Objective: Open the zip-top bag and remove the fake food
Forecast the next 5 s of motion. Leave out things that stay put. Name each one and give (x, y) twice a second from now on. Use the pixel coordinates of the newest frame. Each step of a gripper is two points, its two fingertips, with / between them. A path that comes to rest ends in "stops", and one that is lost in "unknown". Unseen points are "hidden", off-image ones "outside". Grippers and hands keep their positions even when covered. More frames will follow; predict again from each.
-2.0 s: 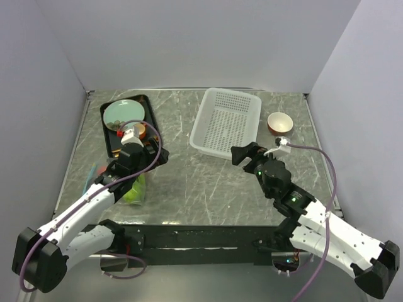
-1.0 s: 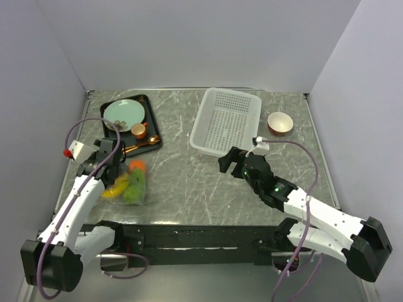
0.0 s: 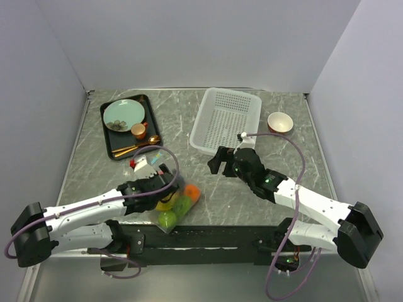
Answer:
clear zip-top bag with blue seal: (162, 193) (162, 193) (162, 193) (161, 194) (175, 194) (179, 196) (160, 163) (171, 162) (179, 167) (179, 168) (173, 156)
fake peach: (162, 176) (162, 177) (162, 176) (161, 172) (167, 176) (170, 179) hidden (188, 157) (190, 159) (192, 163) (186, 150)
dark round fake fruit: hidden (146, 185) (146, 185) (147, 184) (156, 189) (160, 192) hidden (173, 176) (172, 176) (170, 177) (166, 165)
yellow fake pear: (169, 197) (169, 197) (169, 197) (168, 196) (181, 195) (185, 198) (154, 169) hidden hidden hidden hidden
fake banana: (158, 204) (158, 204) (158, 204) (157, 203) (174, 206) (182, 209) (156, 178) (161, 180) (166, 186) (163, 185) (156, 166)
fake orange: (191, 192) (191, 192) (190, 192) (187, 191) (199, 186) (203, 187) (175, 151) (194, 165) (207, 181) (206, 186) (196, 160)
round green fake fruit: (167, 220) (167, 220) (167, 219) (168, 218) (189, 217) (196, 219) hidden (174, 199) (173, 198) (172, 196) hidden
dark fake grapes: (174, 182) (173, 182) (173, 182) (172, 181) (181, 181) (186, 183) hidden (195, 175) (194, 177) (192, 180) (184, 166)
long green fake vegetable: (181, 205) (181, 205) (181, 205) (180, 204) (197, 201) (203, 202) hidden (192, 191) (191, 192) (189, 195) hidden
robot's left gripper: (157, 190)/(175, 179) (124, 165)/(136, 152) (135, 167)/(143, 161) (138, 173)/(150, 165) (146, 181)/(152, 175) (158, 182)/(158, 182) (159, 148)/(159, 148) (163, 138)/(163, 138) (170, 149)/(170, 149) (172, 143)/(172, 143) (174, 144)/(174, 145)
robot's right gripper: (209, 162)/(228, 164) (192, 177)/(206, 175) (189, 192)/(194, 191) (194, 189)/(195, 188) (209, 183)/(210, 182) (202, 177)/(211, 176) (200, 166)/(211, 164) (203, 140)/(214, 135) (209, 148)/(214, 136) (209, 145)/(213, 130) (207, 143)/(210, 127)

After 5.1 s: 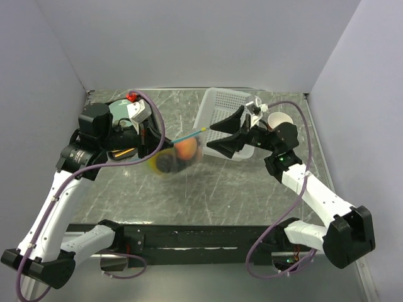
clear zip-top bag with blue seal: (171, 154) (178, 164) (178, 159) (175, 156) (177, 170) (182, 176) (183, 178) (184, 178) (184, 178) (188, 175) (192, 172)
fake peach: (185, 148) (191, 159) (191, 154) (188, 150) (188, 164) (191, 172) (192, 175) (192, 176) (193, 176) (198, 172) (203, 168)
dark round fake fruit: (165, 162) (167, 172) (169, 167) (166, 164) (166, 177) (171, 183) (172, 185) (173, 186) (174, 186) (179, 184) (185, 182)
yellow fake pear: hidden hidden hidden hidden (176, 170) hidden hidden hidden hidden hidden (192, 166)
fake banana: (155, 162) (159, 176) (160, 169) (157, 165) (159, 176) (162, 178) (163, 179) (164, 179) (164, 179) (171, 181) (177, 183)
fake orange: (195, 155) (202, 178) (202, 169) (198, 162) (203, 179) (208, 180) (209, 181) (209, 181) (210, 181) (212, 180) (214, 177)
dark fake grapes: (182, 163) (188, 179) (188, 172) (185, 167) (188, 181) (192, 185) (193, 186) (193, 187) (193, 187) (197, 185) (201, 183)
long green fake vegetable: hidden (184, 187) (183, 179) hidden (184, 190) hidden hidden hidden hidden hidden hidden
robot's left gripper: (173, 144)/(174, 144) (174, 144)/(174, 144) (175, 141)/(175, 142) (173, 143)/(173, 143) (172, 146)/(173, 148) (180, 145)/(184, 153) (189, 148)/(193, 157) (192, 156)/(195, 163) (195, 159)/(195, 160) (189, 160)/(190, 161) (174, 164)/(175, 165)
robot's right gripper: (207, 142)/(210, 126) (204, 138)/(206, 120) (195, 142)/(196, 126) (197, 135)/(197, 130) (193, 145)/(193, 145) (190, 163)/(190, 163) (190, 166)/(190, 166) (189, 166)/(189, 166) (190, 165)/(190, 165) (196, 159)/(196, 159) (208, 153)/(208, 153)

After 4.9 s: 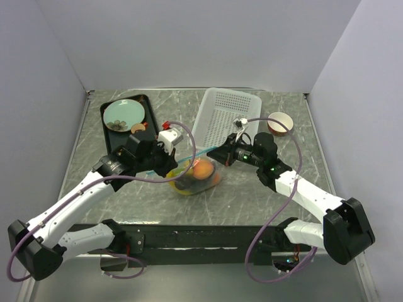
clear zip-top bag with blue seal: (192, 172) (195, 169) (198, 166) (196, 167) (195, 170) (195, 170) (194, 169) (194, 169) (193, 170) (185, 168) (149, 168)
fake peach: (202, 169) (207, 164) (211, 161) (210, 163) (204, 170) (204, 171) (203, 171) (203, 171) (202, 172) (194, 171) (160, 160)
dark round fake fruit: (184, 182) (189, 179) (193, 177) (191, 175) (188, 178) (188, 178) (188, 177) (187, 178) (187, 179) (180, 177) hidden
yellow fake pear: (191, 166) (194, 165) (197, 162) (198, 164) (196, 163) (196, 163) hidden hidden hidden (189, 164) (136, 169)
fake banana: (177, 183) (180, 182) (183, 181) (183, 181) (183, 184) (183, 184) (181, 182) (181, 182) (181, 182) (174, 182) (150, 186)
fake orange: (213, 178) (215, 173) (218, 169) (220, 170) (219, 172) (219, 172) (219, 174) (219, 174) (219, 175) (212, 170) hidden
round green fake fruit: (181, 172) (185, 171) (187, 169) (186, 170) (184, 171) (184, 171) (183, 169) (183, 169) (183, 170) (176, 172) (135, 187)
dark fake grapes: (201, 183) (205, 179) (208, 175) (207, 177) (206, 180) (206, 181) (205, 180) (205, 180) (205, 180) (199, 179) hidden
robot's left gripper: (176, 164)/(177, 164) (166, 169)/(167, 169) (158, 176)/(164, 178) (166, 151)/(174, 155) (183, 152)/(190, 157) (181, 158)/(187, 163) (179, 153)/(186, 158) (176, 151)/(183, 157) (177, 151)/(182, 155) (172, 155)/(172, 155) (154, 152)/(154, 152)
robot's right gripper: (208, 153)/(208, 153) (215, 146)/(215, 146) (218, 143)/(218, 143) (212, 148)/(212, 148) (205, 154)/(205, 154) (205, 154)/(205, 154) (205, 154)/(205, 154) (205, 155)/(205, 155) (203, 156)/(203, 156) (189, 154)/(198, 149) (178, 152)/(191, 148)

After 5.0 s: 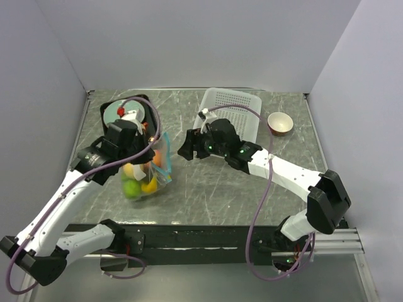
clear zip-top bag with blue seal: (146, 168) (150, 177) (151, 177) (152, 178) stops
fake peach: (157, 159) (158, 168) (161, 168) (165, 169) (166, 169) (165, 169) (165, 169) (169, 167) (173, 165) (186, 150) (215, 128)
yellow fake pear: (131, 170) (141, 176) (141, 176) stops
fake banana: (148, 186) (154, 194) (155, 194) stops
long green fake vegetable: (125, 174) (128, 181) (129, 181) (130, 180) (130, 180) (131, 181) (131, 181) hidden hidden hidden hidden
robot's left gripper: (154, 153)/(155, 153) (168, 164)/(168, 164) (168, 163)/(169, 163) (167, 162)/(167, 162) (170, 162)/(170, 162) (173, 162)/(173, 162) (172, 161)/(172, 161) (165, 162)/(165, 162) stops
robot's right gripper: (178, 152)/(192, 148) (177, 162)/(180, 161) (167, 167)/(168, 167) (177, 165)/(181, 165) (163, 165)/(176, 165) (158, 169)/(173, 170) (159, 172)/(170, 173) (163, 169)/(174, 170) (168, 169)/(180, 169) (178, 155)/(191, 155) (213, 130)/(227, 133)

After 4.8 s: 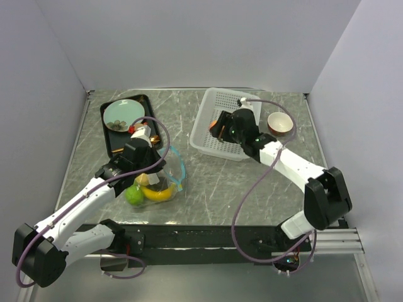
fake peach: (217, 128) (212, 129) (221, 134) (225, 142) (224, 146) stops
dark round fake fruit: (161, 183) (161, 183) (159, 183) (160, 184) (162, 183) (162, 184) (163, 185) (165, 183) (171, 177) (182, 165) (221, 131)
yellow fake pear: (143, 179) (143, 179) (142, 178) (143, 179) (145, 179) (146, 178) (147, 173) stops
robot's left gripper: (165, 162)/(165, 162) (167, 161)/(168, 161) (167, 159)/(168, 159) (171, 162)/(172, 162) (171, 163)/(172, 163) (170, 162)/(177, 161) (154, 174)/(154, 174) (153, 185)/(153, 184) (149, 187)/(149, 187) (145, 188)/(146, 188) (149, 179)/(149, 179)
robot's right gripper: (211, 130)/(224, 134) (213, 133)/(230, 137) (177, 159)/(183, 158) (161, 169)/(168, 169) (160, 174)/(168, 175) (161, 181)/(169, 182) (161, 183)/(171, 182) (158, 184)/(171, 182) (160, 184)/(172, 181) (173, 168)/(185, 167) (218, 130)/(231, 134)

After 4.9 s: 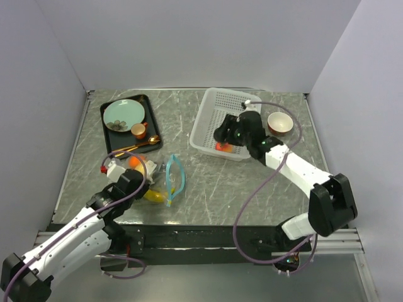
dark round fake fruit: (220, 135) (224, 115) (237, 112) (241, 118) (242, 119) (243, 119) (243, 119) hidden hidden hidden (244, 118)
yellow fake pear: (145, 171) (145, 173) (145, 174) (150, 175) (153, 176) (156, 177) (167, 175) (199, 148) (227, 122) (229, 123) (225, 111)
robot's left gripper: (148, 181)/(148, 181) (141, 167)/(142, 165) (134, 161)/(134, 161) (139, 171)/(139, 171) (143, 176)/(143, 176) (146, 177)/(146, 177) (142, 179)/(142, 179) (141, 178)/(141, 178) (143, 169)/(144, 168) (144, 175)/(151, 169) (143, 170)/(144, 169)
robot's right gripper: (214, 134)/(227, 137) (218, 129)/(233, 134) (186, 162)/(191, 163) (165, 175)/(171, 177) (156, 173)/(167, 178) (151, 177)/(163, 182) (161, 178)/(172, 180) (180, 169)/(192, 171) (221, 122)/(234, 127) (226, 128)/(242, 134) (204, 161)/(207, 162)

